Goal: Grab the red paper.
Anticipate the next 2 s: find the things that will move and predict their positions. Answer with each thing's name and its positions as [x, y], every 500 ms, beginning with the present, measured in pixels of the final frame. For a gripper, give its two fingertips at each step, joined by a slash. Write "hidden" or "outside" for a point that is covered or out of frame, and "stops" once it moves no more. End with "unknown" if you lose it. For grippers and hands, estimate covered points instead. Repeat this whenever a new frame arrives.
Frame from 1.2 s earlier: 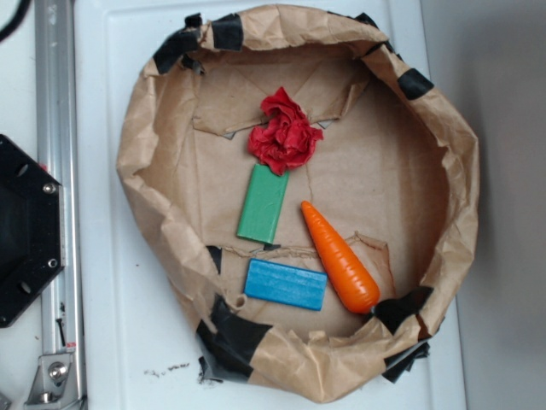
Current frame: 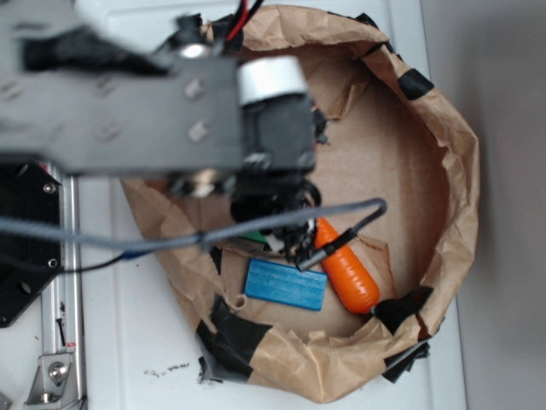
crumpled red paper: [284, 133] hidden [283, 132] [271, 144] [302, 159]
orange toy carrot: [343, 261] [343, 261] [343, 261] [347, 268] [368, 255]
robot's right gripper: [237, 106]/[296, 177] [239, 103]/[294, 173] [281, 92]/[327, 143] [283, 121]/[312, 161] [333, 123]/[363, 175]

